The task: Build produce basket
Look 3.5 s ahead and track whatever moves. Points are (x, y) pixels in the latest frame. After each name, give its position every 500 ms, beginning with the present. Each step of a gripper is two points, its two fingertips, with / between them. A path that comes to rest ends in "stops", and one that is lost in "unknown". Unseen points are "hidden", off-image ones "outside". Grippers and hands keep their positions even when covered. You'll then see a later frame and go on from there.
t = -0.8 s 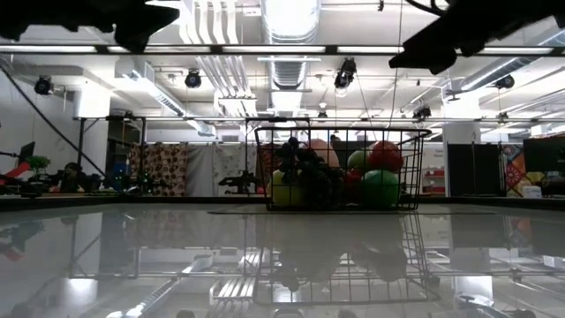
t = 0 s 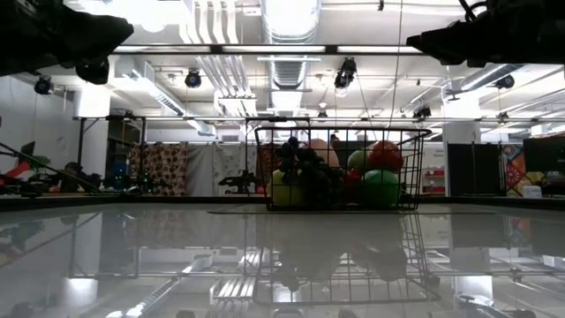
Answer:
robot's left gripper: (135, 34)/(131, 30) (140, 47)/(137, 45) (142, 55)/(139, 53) (144, 63)/(141, 61) (145, 69)/(142, 68) stops
robot's right gripper: (421, 37)/(409, 40) (438, 22)/(428, 27) (458, 2)/(439, 27) (453, 66)/(437, 76) (455, 90)/(437, 95) (454, 97)/(437, 101) stops

